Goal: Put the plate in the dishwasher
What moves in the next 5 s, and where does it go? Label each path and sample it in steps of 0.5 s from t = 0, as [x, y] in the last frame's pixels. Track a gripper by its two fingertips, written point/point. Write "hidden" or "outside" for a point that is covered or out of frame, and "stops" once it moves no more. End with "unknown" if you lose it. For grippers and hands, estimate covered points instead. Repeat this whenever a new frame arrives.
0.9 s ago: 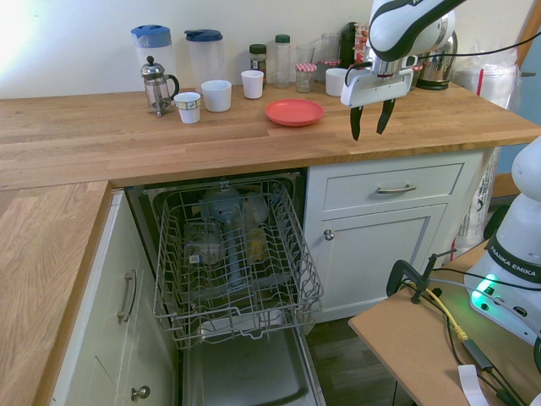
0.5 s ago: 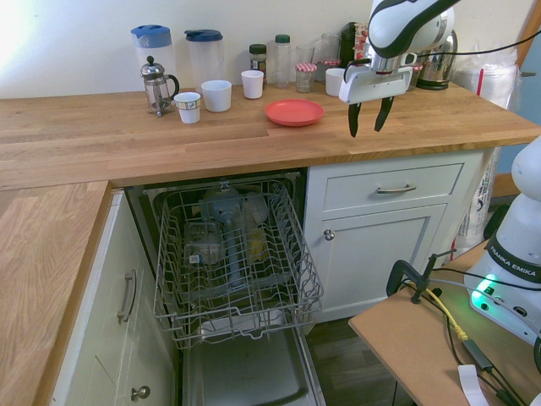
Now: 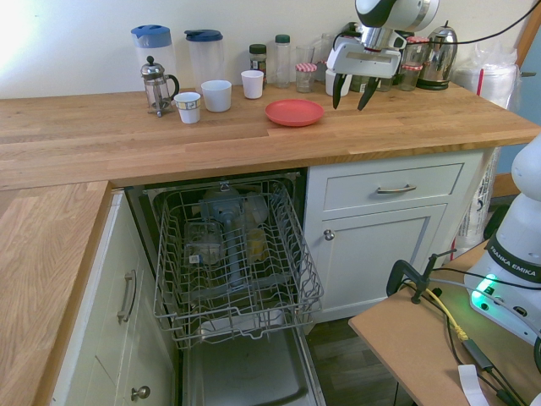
red plate: [294, 113] [294, 113] [294, 113] [294, 113] [293, 113] [289, 113] [284, 101] [268, 82] [245, 101] [229, 118] [215, 145]
robot gripper: [336, 109]/[359, 110] [314, 106]/[337, 111] [309, 104]/[331, 110] [306, 105]/[326, 111] [310, 110]/[322, 113] [313, 110]/[318, 111] [311, 93]/[313, 93] [293, 65]/[297, 65] [258, 70]/[261, 68] [232, 77]/[234, 75] [212, 103]/[213, 100]

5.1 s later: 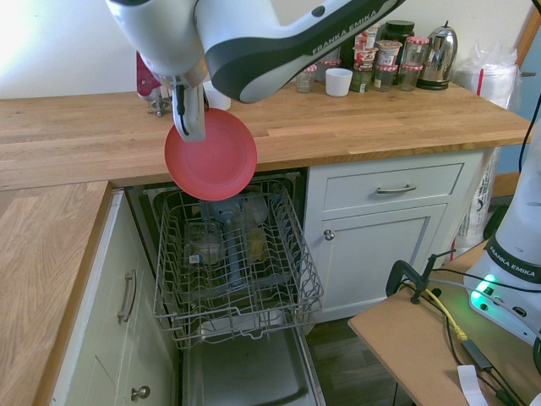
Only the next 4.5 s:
red plate: [211, 155] [209, 186] [205, 194] [202, 204] [204, 221] [205, 239] [207, 254] [208, 265] [209, 267] [211, 268]
robot gripper: [205, 112]/[205, 108] [200, 147]/[201, 143] [197, 156]/[198, 152] [195, 168]/[197, 164] [195, 189]/[197, 186] [195, 210]/[197, 207] [195, 229]/[197, 225] [193, 244]/[195, 237] [190, 254]/[192, 236] [185, 258]/[188, 238]

